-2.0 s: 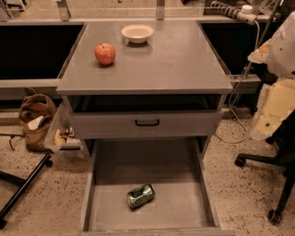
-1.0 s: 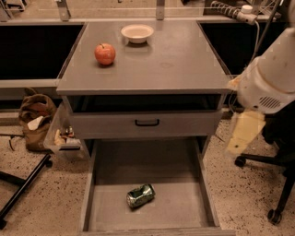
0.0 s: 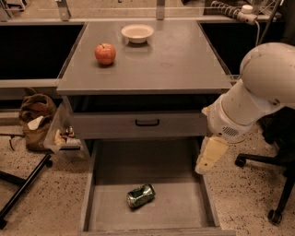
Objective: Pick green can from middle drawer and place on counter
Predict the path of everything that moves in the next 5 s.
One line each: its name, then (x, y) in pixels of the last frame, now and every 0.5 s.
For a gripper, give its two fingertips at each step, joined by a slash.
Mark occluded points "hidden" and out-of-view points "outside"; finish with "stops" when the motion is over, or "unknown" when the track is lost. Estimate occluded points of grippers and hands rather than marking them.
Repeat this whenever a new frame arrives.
green can: (141, 195) (141, 195) (141, 195) (141, 195) (141, 195) (141, 195) (141, 195) (141, 195) (140, 196) (138, 196) (137, 201)
robot gripper with yellow fingers: (199, 172)/(203, 111) (175, 187)/(175, 130) (152, 195)/(153, 140) (147, 198)/(148, 146) (141, 201)/(142, 152) (144, 203)/(147, 156) (147, 204)/(153, 161) (145, 207)/(150, 165) (143, 210)/(146, 172) (139, 214)/(142, 180) (137, 210)/(138, 191)

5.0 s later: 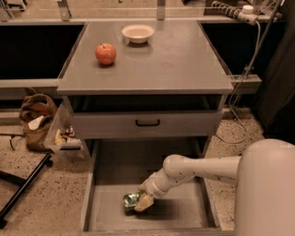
green can: (137, 201) (140, 196) (150, 182) (161, 165) (164, 160) (161, 143) (159, 126) (161, 115) (164, 93) (167, 73) (171, 59)
robot gripper with yellow fingers: (137, 210)/(138, 191) (140, 203)/(141, 187) (150, 189)/(150, 173) (162, 174)/(162, 158) (165, 169)/(165, 153) (162, 152)/(162, 135) (159, 135)/(159, 117) (161, 123)/(161, 106) (165, 100)/(164, 85) (168, 81)/(167, 65) (171, 66)/(171, 51)

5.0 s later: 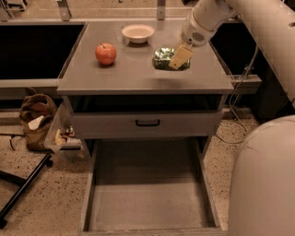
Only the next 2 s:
green can: (171, 59) (165, 66) (161, 69) (160, 71) (159, 72)
robot gripper with yellow fingers: (171, 66)/(171, 51) (167, 74)/(164, 58) (164, 77)/(161, 60) (164, 77)/(160, 61) (163, 78)/(159, 62)

